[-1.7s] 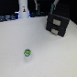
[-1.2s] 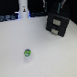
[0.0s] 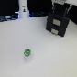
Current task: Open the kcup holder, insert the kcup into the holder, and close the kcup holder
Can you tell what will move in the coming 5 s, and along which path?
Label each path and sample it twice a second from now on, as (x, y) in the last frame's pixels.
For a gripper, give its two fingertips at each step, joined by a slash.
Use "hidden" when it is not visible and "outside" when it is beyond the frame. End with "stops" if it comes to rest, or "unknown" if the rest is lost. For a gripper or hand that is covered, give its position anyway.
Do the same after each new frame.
black k-cup holder drawer with grey handle: (58, 19) (58, 19) (58, 19) (58, 19) (58, 19) (58, 19) (58, 21) (57, 23) (57, 25) (56, 28) (56, 28)
robot gripper with teal finger pads: (54, 13)/(64, 16) (53, 19)/(63, 23) (53, 22)/(62, 25) (53, 23)/(62, 26) (53, 23)/(61, 26) (53, 24)/(60, 26) (52, 26)/(60, 29) (51, 29)/(59, 32) (50, 32)/(59, 35) (49, 36)/(57, 39) (48, 37)/(57, 41)

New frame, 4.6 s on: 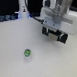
white k-cup with green lid: (28, 55) (28, 55) (28, 55) (28, 55) (28, 55) (28, 55) hidden hidden hidden hidden (31, 51)
robot gripper with teal finger pads: (48, 36)/(57, 40) (48, 37)/(58, 41) (44, 37)/(57, 44) (38, 38)/(49, 49) (32, 40)/(39, 54) (29, 44)/(34, 58) (28, 49)/(29, 63) (28, 51)/(29, 64) (28, 52)/(29, 60) (29, 50)/(31, 57) (30, 47)/(32, 55)

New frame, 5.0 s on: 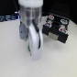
white k-cup with green lid: (31, 51) (39, 38) (48, 26) (54, 20) (59, 17) (61, 16) (59, 18) (59, 20) (59, 19) (59, 19) (59, 19)
robot gripper with teal finger pads: (30, 47)/(32, 55) (37, 32)/(41, 41) (45, 21)/(51, 26) (51, 15)/(58, 18) (56, 12)/(63, 14) (58, 11)/(65, 14) (57, 13)/(64, 16) (56, 15)/(63, 18) (56, 15)/(63, 18) (56, 14)/(63, 17) (56, 15)/(63, 18)

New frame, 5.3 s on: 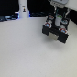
white k-cup with green lid: (59, 20) (58, 18) (58, 19) (57, 22) (56, 25) (56, 25) (56, 25) (56, 25) hidden hidden hidden
robot gripper with teal finger pads: (56, 15)/(63, 18) (56, 13)/(63, 16) (55, 15)/(62, 18) (54, 19)/(61, 21) (54, 21)/(62, 24) (53, 21)/(63, 24) (51, 20)/(64, 23) (50, 21)/(64, 24) (49, 28)/(63, 32) (48, 35)/(62, 40) (47, 41)/(60, 42)

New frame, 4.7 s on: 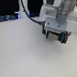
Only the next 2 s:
black k-cup holder drawer with grey handle: (56, 29) (56, 28) (56, 26) (57, 23) (58, 19)
robot gripper with teal finger pads: (48, 38)/(61, 43) (48, 40)/(61, 41) (50, 37)/(61, 37) (53, 34)/(63, 33) (55, 29)/(63, 28)

